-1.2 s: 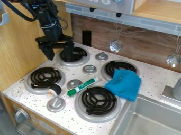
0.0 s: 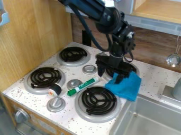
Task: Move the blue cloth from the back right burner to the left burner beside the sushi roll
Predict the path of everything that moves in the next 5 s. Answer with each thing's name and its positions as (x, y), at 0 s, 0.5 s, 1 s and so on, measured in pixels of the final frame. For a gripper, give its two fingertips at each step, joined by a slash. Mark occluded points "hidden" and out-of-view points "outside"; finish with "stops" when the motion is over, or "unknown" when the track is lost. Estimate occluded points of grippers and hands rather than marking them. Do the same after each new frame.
blue cloth: (125, 84) (125, 84) (125, 85) (120, 83) (110, 78) (100, 75) (92, 74) (86, 73) (86, 74) (86, 74) (85, 75)
green and white marker: (83, 87) (83, 87) (83, 87) (83, 87) (82, 86) (81, 85) (81, 84) (81, 83) (80, 84) (79, 85) (78, 86)
black robot gripper: (100, 76)/(117, 84) (109, 78)/(125, 85) (115, 82)/(124, 85) (113, 82)/(118, 83) (103, 77)/(107, 78) (94, 73)/(98, 74) (87, 71)/(91, 72) (82, 70)/(86, 71) (81, 71)/(85, 73) (81, 72)/(85, 74) (81, 73)/(85, 75)

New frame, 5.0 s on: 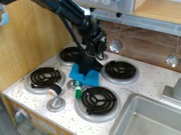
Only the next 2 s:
blue cloth: (85, 75) (82, 67) (73, 63) (64, 65) (59, 69)
green and white marker: (78, 86) (80, 84) (81, 83) stops
black robot gripper: (81, 73)/(85, 75) (79, 65)/(83, 66) (72, 60)/(76, 61) (59, 61)/(67, 63) (49, 63)/(62, 66)

